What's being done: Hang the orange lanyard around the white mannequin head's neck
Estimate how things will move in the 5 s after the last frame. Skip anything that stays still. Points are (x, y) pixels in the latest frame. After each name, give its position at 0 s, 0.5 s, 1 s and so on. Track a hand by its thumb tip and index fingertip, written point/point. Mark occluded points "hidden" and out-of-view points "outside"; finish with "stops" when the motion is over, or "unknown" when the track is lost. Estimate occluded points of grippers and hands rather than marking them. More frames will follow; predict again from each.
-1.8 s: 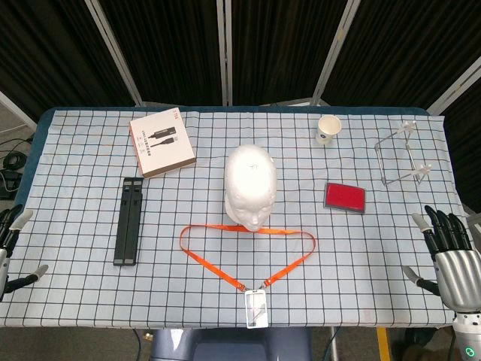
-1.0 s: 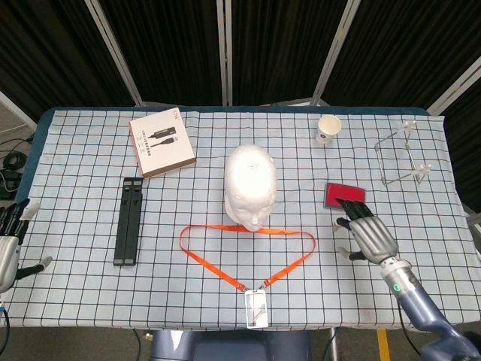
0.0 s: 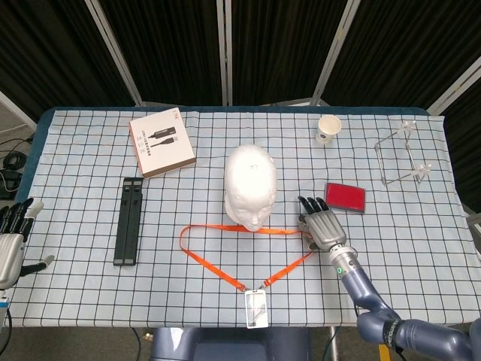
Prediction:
orange lanyard with badge holder: (249, 268) (249, 268) (250, 269) (250, 270) (249, 270) (249, 270) (250, 270) (249, 272) (245, 272) (236, 256) (231, 228)
left robot hand: (53, 256)/(43, 203) (57, 256)/(47, 203) (70, 253)/(64, 199) (123, 237)/(129, 197) (169, 227)/(178, 209) (189, 228)/(196, 216) (191, 227)/(195, 221) (190, 228)/(192, 224) (177, 228)/(180, 225) (166, 216)/(169, 213) (163, 194)/(166, 191)
right robot hand: (304, 235)/(301, 230) (303, 236)/(301, 232) (302, 238)/(300, 234) (302, 241)/(300, 237) (300, 242)/(298, 239) (300, 242)/(298, 239) (299, 243)/(297, 240) (298, 246)/(296, 243) (297, 249)/(295, 246) (290, 239)/(288, 235) (287, 213)/(285, 209)

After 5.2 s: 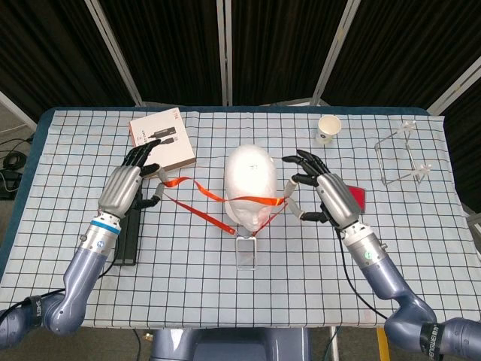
orange lanyard with badge holder: (231, 217) (236, 196) (241, 187) (243, 199) (243, 202) (243, 202) (243, 202) (243, 202) (243, 204) (242, 213) (242, 226)
left robot hand: (163, 185)/(165, 181) (167, 167)/(170, 164) (175, 159)/(180, 151) (187, 165)/(181, 122) (164, 172)/(156, 119) (107, 206)/(101, 152) (67, 233)/(58, 180) (58, 241)/(47, 188) (59, 241)/(48, 188) (61, 241)/(51, 188) (63, 242)/(53, 189)
right robot hand: (288, 200)/(286, 196) (300, 168)/(299, 164) (305, 149)/(304, 145) (306, 150)/(316, 107) (330, 155)/(335, 110) (354, 194)/(341, 159) (327, 234)/(303, 208) (286, 252)/(262, 233) (280, 257)/(262, 244) (279, 274)/(254, 263) (277, 295)/(253, 285)

